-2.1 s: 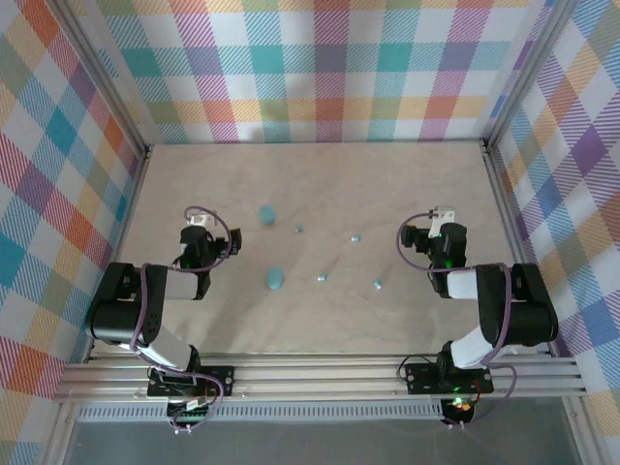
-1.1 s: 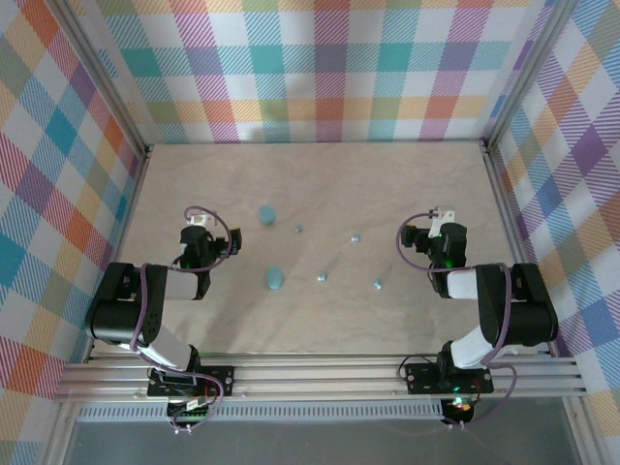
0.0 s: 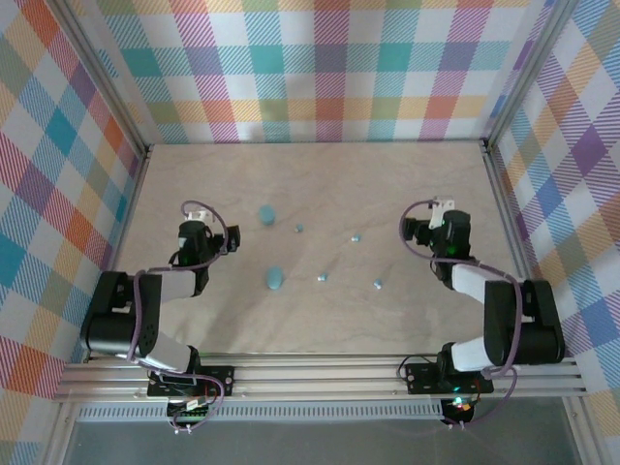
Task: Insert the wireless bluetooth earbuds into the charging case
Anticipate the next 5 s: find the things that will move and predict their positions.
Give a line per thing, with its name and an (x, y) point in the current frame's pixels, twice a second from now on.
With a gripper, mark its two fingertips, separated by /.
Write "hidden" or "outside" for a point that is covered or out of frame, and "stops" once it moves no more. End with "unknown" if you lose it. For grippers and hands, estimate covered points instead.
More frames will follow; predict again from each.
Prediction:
light blue earbud charging case: (274, 278) hidden hidden hidden hidden hidden (303, 254) (308, 253) (304, 248) (304, 239) (305, 235)
robot's left gripper: (198, 229)/(230, 227) (206, 244)/(233, 235) (251, 278)/(274, 277) (261, 280)/(284, 283) (270, 282)/(281, 283) (281, 268)/(291, 272) (302, 260)/(309, 267) (305, 260)/(311, 268) (302, 254)/(309, 261) (295, 246)/(311, 261) (303, 236)/(311, 237)
robot's right gripper: (408, 217)/(440, 217) (356, 230)/(381, 230) (337, 252)/(363, 254) (338, 254)/(365, 257) (340, 257)/(368, 260) (332, 244)/(354, 246) (314, 241)/(331, 246) (306, 253)/(320, 259) (304, 251)/(311, 255) (304, 242)/(308, 243) (307, 240)/(309, 242)

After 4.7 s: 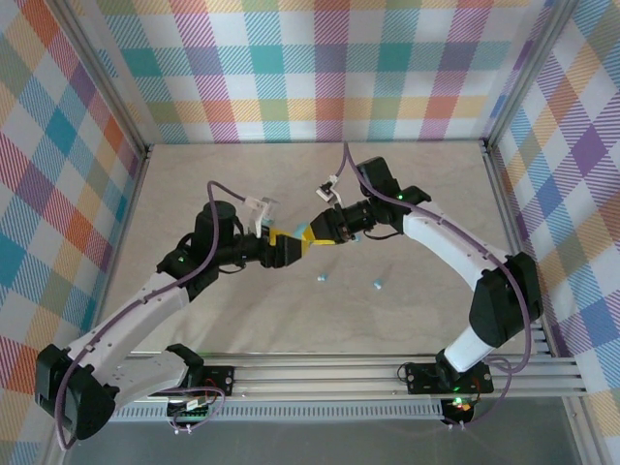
light blue earbud charging case: (303, 234) (306, 236) (308, 238) (310, 236) (307, 228) (303, 220) (302, 218) (298, 217) (289, 212) (281, 209) (283, 214)
robot's left gripper: (294, 238)/(307, 245) (302, 235)/(309, 235) (303, 235)/(308, 236) (307, 238)/(309, 238) (305, 232)/(306, 231) (298, 224)/(299, 222) (299, 224)/(300, 222) (294, 227)/(295, 224) (287, 225)/(288, 222) (280, 214)/(280, 212) (281, 219)/(282, 217)
robot's right gripper: (305, 239)/(307, 240) (309, 238)/(311, 240) (314, 243)/(315, 244) (313, 238)/(314, 239) (315, 228)/(323, 228) (312, 240)/(333, 228) (292, 238)/(312, 222) (304, 232)/(318, 223) (300, 221)/(312, 226) (292, 209)/(297, 215) (292, 211)/(298, 217)

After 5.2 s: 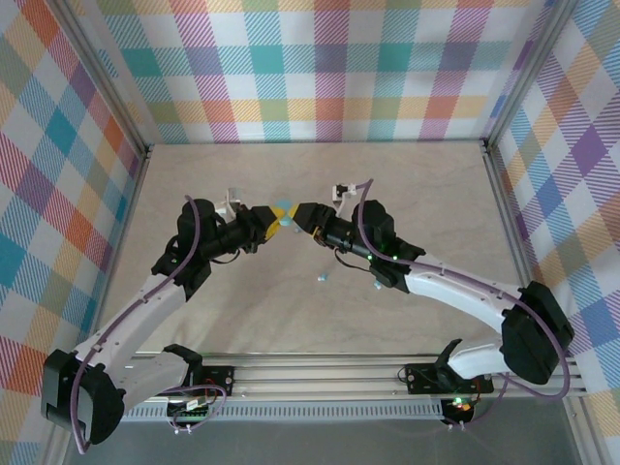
light blue earbud charging case: (283, 213) (278, 212) (272, 211) (289, 208) (299, 210) (299, 221) stops
robot's left gripper: (281, 218)/(281, 215) (278, 219)/(278, 216) (272, 220)/(274, 212) (263, 222)/(274, 207) (258, 211)/(274, 238) (292, 206)/(300, 240) (299, 208)/(304, 238) (301, 216)/(303, 236) (298, 218)/(301, 230) (290, 220)/(295, 231) (294, 220)/(299, 231)
robot's right gripper: (291, 210)/(298, 217) (283, 213)/(287, 217) (279, 211)/(282, 215) (300, 193)/(303, 195) (307, 209)/(309, 210) (309, 218)/(310, 220) (308, 220)/(309, 222) (309, 220)/(309, 222) (319, 196)/(328, 204) (335, 200)/(351, 204) (309, 219)/(325, 225)

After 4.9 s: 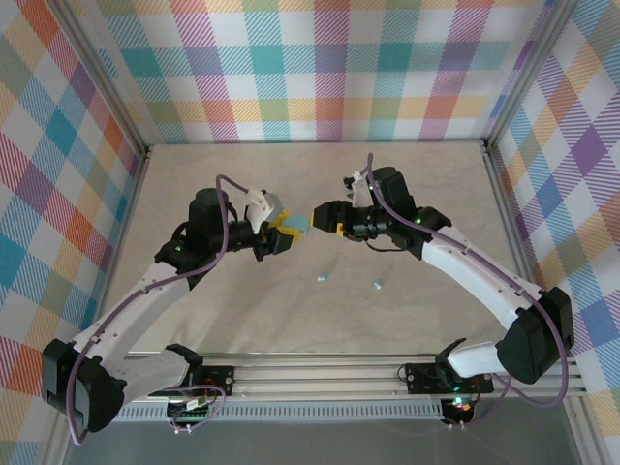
robot's left gripper: (294, 222)/(299, 232) (295, 222)/(300, 232) (299, 223)/(305, 233) (297, 220)/(304, 233) (287, 214)/(294, 232) (295, 217)/(299, 234) (298, 215)/(301, 232) (297, 218)/(299, 228) (295, 219)/(297, 229) (294, 223)/(295, 234) (301, 232)/(301, 243)
robot's right gripper: (310, 221)/(326, 227) (314, 218)/(331, 225) (302, 224)/(318, 231) (301, 223)/(304, 226) (300, 219)/(303, 223) (298, 221)/(301, 225) (297, 217)/(300, 221) (297, 215)/(300, 219) (306, 206)/(313, 216) (318, 230)/(329, 217) (300, 242)/(311, 223)

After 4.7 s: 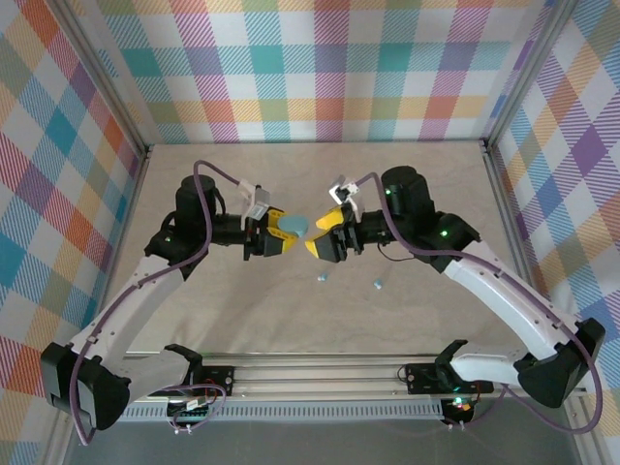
robot's left gripper: (296, 228)/(297, 238) (300, 233)/(300, 243) (299, 230)/(300, 240) (299, 226)/(300, 236) (303, 239)/(303, 250) (306, 236)/(305, 246) stops
robot's right gripper: (308, 242)/(318, 224) (300, 240)/(312, 222) (306, 232)/(321, 215) (309, 226)/(324, 213) (315, 220)/(329, 206) (308, 238)/(317, 219) (302, 239)/(307, 224) (303, 230)/(306, 223) (301, 222)/(305, 219) (304, 203)/(316, 201) (309, 202)/(327, 201)

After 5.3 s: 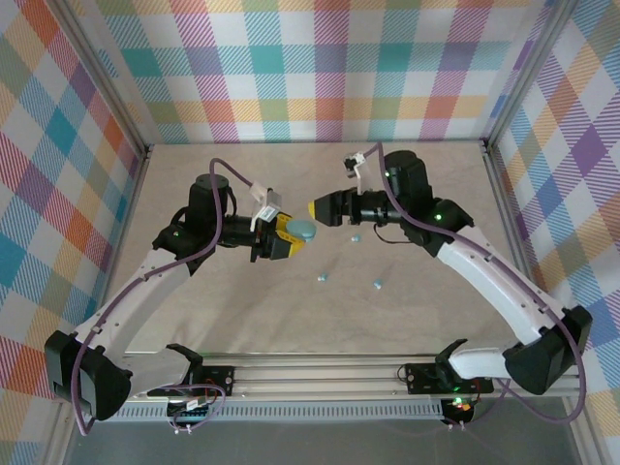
light blue earbud charging case: (300, 230) (300, 227) (300, 224) (300, 224) (299, 224) (298, 224) (298, 224) (298, 225) (297, 222) (298, 222) (299, 217)
robot's right gripper: (310, 207)/(326, 202) (307, 246)/(321, 223) (303, 244)/(319, 222) (303, 240)/(321, 220) (305, 224)/(325, 206) (310, 212)/(332, 200) (307, 215)/(330, 204) (304, 217)/(325, 205) (307, 214)/(330, 205) (305, 215)/(325, 207) (308, 209)/(326, 203)

